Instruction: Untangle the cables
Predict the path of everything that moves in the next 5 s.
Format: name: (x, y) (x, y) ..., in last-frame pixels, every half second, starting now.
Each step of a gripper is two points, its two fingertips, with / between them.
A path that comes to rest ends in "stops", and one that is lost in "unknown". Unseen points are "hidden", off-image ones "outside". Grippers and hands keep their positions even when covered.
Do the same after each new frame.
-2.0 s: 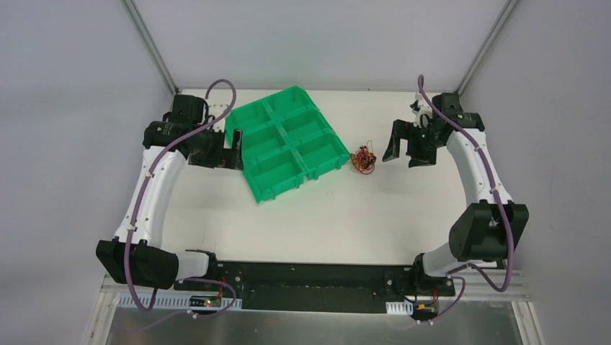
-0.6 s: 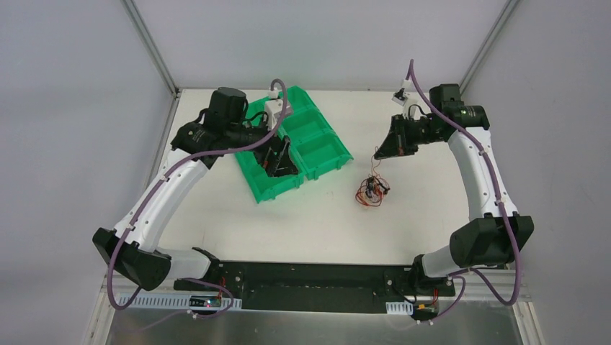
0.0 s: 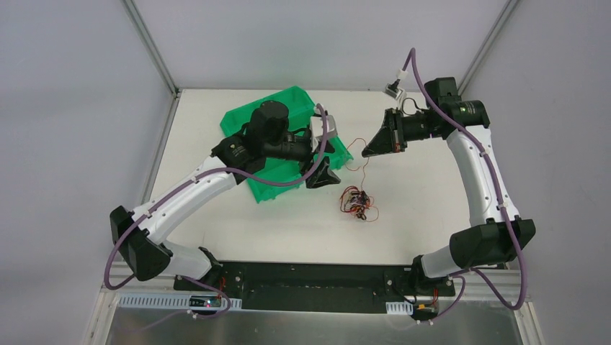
orange cable: (359, 188) (353, 195) (351, 191) (350, 189) (349, 181) (345, 155) (354, 130) (337, 109) (338, 103) (339, 97) (316, 88)
red cable: (353, 200) (351, 203) (344, 196) (344, 194) (342, 189) (343, 175) (346, 177) stops
yellow cable: (356, 199) (352, 199) (344, 193) (344, 192) (343, 187) (344, 170) (345, 173) (345, 174) stops
black cable: (359, 203) (352, 209) (349, 199) (349, 197) (347, 193) (346, 182) (350, 181) (350, 182) (353, 184) stops
robot's left gripper: (335, 148)/(341, 179) (356, 149)/(362, 167) (363, 154)/(363, 155) (351, 139)/(352, 140) (351, 132)/(352, 132) (348, 93)/(348, 93) (341, 51)/(342, 52) (325, 28)/(325, 29) (301, 39)/(302, 39) (301, 65)/(302, 65) (295, 70)/(296, 71)
robot's right gripper: (363, 154)/(363, 154) (358, 135)/(358, 135) (358, 129)/(358, 130) (366, 158)/(383, 161) (345, 191)/(361, 175) (353, 191)/(354, 190) (371, 188)/(371, 188) (376, 179)/(376, 179) (384, 126)/(384, 126) (385, 82)/(385, 82) (331, 69)/(331, 69)

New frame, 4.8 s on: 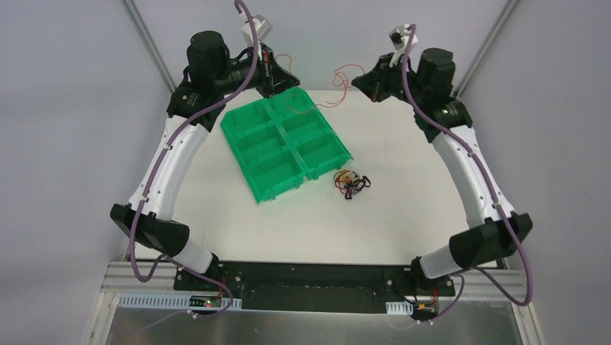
orange cable: (323, 90) (308, 86) (298, 89) (297, 100) stops
robot's left gripper: (299, 78)/(299, 78) (292, 72)/(293, 73) (287, 85)/(288, 86) (291, 98)/(292, 98) (285, 101)/(296, 103) (267, 80)/(286, 85) (251, 90)/(270, 112) (327, 180)/(325, 194) (345, 180)/(343, 187) stops
robot's right gripper: (353, 81)/(353, 81) (312, 54)/(312, 54) (299, 90)/(299, 90) (301, 103)/(302, 103) (298, 100)/(306, 102) (303, 100)/(319, 101) (370, 130)/(389, 126) (367, 177)/(382, 178) (361, 178)/(373, 181) (355, 181)/(369, 183) (361, 183)/(361, 183)

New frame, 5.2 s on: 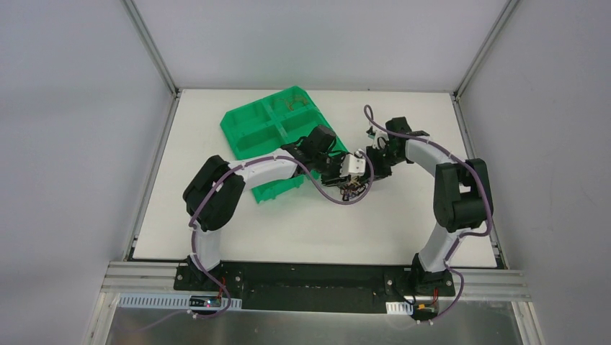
red cable: (352, 184) (359, 181) (365, 178) (369, 170) (371, 172) (371, 174) (365, 171) (356, 185) (364, 171) (373, 151) (377, 115)
yellow cable: (352, 181) (357, 177) (362, 173) (364, 162) (369, 166) (369, 174) (360, 174) (351, 187) (359, 178) (370, 164) (374, 145)
black cable: (353, 190) (360, 189) (366, 188) (373, 188) (373, 188) (370, 188) (363, 182) (356, 196) (357, 190) (370, 189) (361, 183)
robot's left gripper: (348, 174)/(347, 185) (346, 183)/(346, 188) (350, 180)/(350, 182) (351, 142)/(352, 143) (333, 80)/(334, 82) (327, 120)/(337, 144) (346, 151)/(349, 170) (363, 158)/(364, 169) (371, 146)/(372, 147) (379, 125)/(380, 126) (384, 74)/(385, 76)
robot's right gripper: (361, 182)/(361, 182) (361, 180)/(361, 180) (373, 179)/(373, 179) (387, 186)/(387, 186) (395, 180)/(395, 180) (388, 176)/(388, 176) (381, 162)/(381, 162) (372, 170)/(372, 170) (379, 164)/(396, 161) (364, 162)/(383, 153) (366, 168)/(372, 165)

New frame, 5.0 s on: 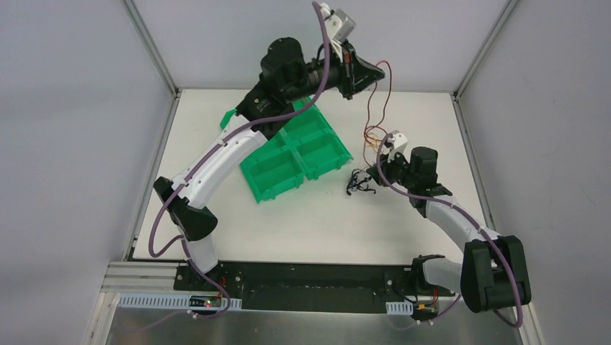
red cable: (377, 112) (369, 74) (346, 87) (305, 91) (263, 94) (246, 96) (244, 101) (243, 108) (244, 113) (249, 117) (248, 121)
yellow cable: (374, 144) (383, 160) (384, 160) (362, 172) (341, 185) (334, 189) stops
black cable: (360, 183) (367, 190) (374, 196) stops
robot's left gripper: (383, 70)/(384, 71) (371, 11)/(372, 13) (338, 32)/(339, 33) (310, 73)/(311, 74) (254, 58)/(255, 59) (220, 62)/(222, 62) (215, 71)/(217, 70) (205, 83)/(207, 83) (228, 96)/(229, 96) (251, 109)/(252, 109) (249, 118)/(250, 118)
robot's right gripper: (367, 169)/(371, 166) (380, 185)/(381, 184) (382, 188)/(392, 178) (374, 169)/(391, 155) (376, 169)/(394, 157) (377, 173)/(395, 163) stops

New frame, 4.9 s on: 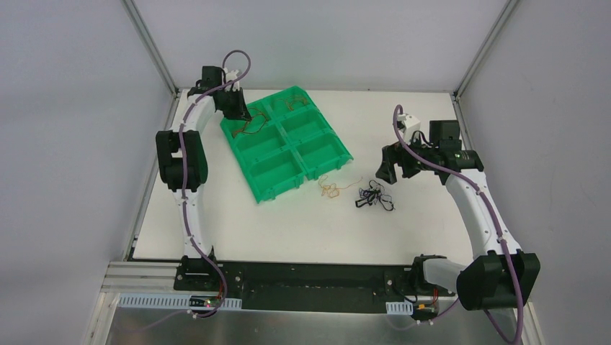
yellow cable: (334, 189) (334, 189) (334, 189) (334, 189) (334, 189) (334, 189) (335, 140) (289, 112) (293, 118) hidden hidden
robot's left gripper: (250, 117)/(251, 117) (244, 121)/(250, 119) (232, 102)/(246, 99) (285, 132)/(292, 146) (332, 182)/(329, 193) (328, 191)/(328, 193) (318, 99)/(318, 101) (279, 102)/(280, 103) (290, 109)/(291, 109) (302, 111)/(309, 117) (294, 124)/(303, 139)
robot's right gripper: (377, 174)/(396, 163) (376, 176)/(396, 166) (376, 176)/(396, 166) (377, 195)/(392, 189) (383, 197)/(397, 194) (386, 192)/(400, 191) (388, 187)/(402, 186) (388, 182)/(402, 182) (387, 179)/(401, 180) (385, 187)/(401, 185) (384, 204)/(388, 203)

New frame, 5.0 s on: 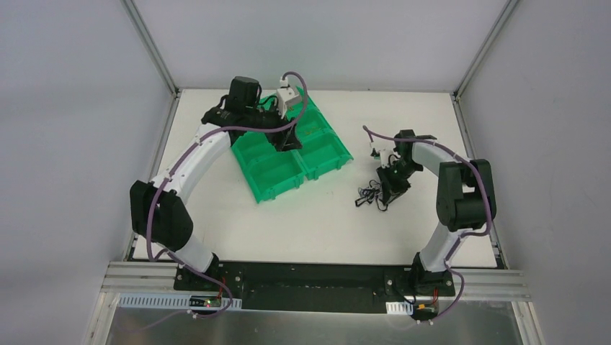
black cable: (372, 195) (357, 169) (352, 177) (349, 176) (349, 170) (364, 176) (359, 174) (336, 155) (327, 146) (322, 136) (310, 127)
robot's left gripper: (295, 130)/(304, 145) (320, 163)/(322, 179) (344, 162)/(345, 173) (350, 164)/(351, 165) (357, 147)/(357, 149) (363, 129)/(364, 131) (357, 79)/(358, 81) (333, 37)/(334, 39) (325, 18)/(326, 20) (324, 1)/(325, 3) outside
robot's right gripper: (384, 203)/(385, 203) (366, 176)/(366, 176) (360, 178)/(360, 178) (360, 178)/(360, 178) (362, 183)/(377, 176) (346, 160)/(360, 149) (351, 177)/(355, 174) (353, 197)/(365, 185) (346, 181)/(362, 168) (326, 168)/(329, 165) (329, 171)/(345, 157)

